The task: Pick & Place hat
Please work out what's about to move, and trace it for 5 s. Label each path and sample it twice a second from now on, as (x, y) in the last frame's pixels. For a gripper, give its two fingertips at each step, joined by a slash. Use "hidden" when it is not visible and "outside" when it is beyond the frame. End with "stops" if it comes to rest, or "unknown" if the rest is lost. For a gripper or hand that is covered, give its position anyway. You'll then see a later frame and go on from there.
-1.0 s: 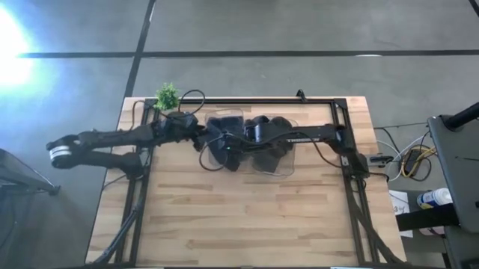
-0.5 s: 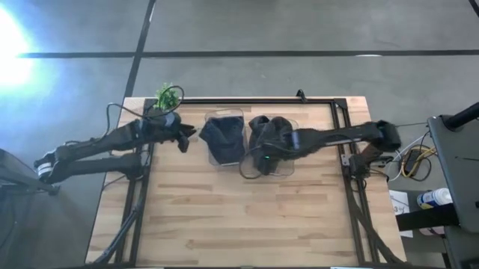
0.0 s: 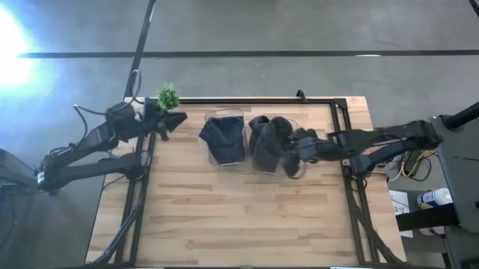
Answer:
robot's left gripper: (187, 114)/(189, 116) (202, 135)/(201, 135) (195, 135)/(194, 137) (199, 142)/(198, 144) (193, 148)/(193, 150) (190, 153)/(190, 158) stops
robot's right gripper: (279, 154)/(284, 149) (315, 156)/(316, 149) (329, 160)/(326, 152) (312, 167)/(309, 159) (303, 176)/(301, 168) stops

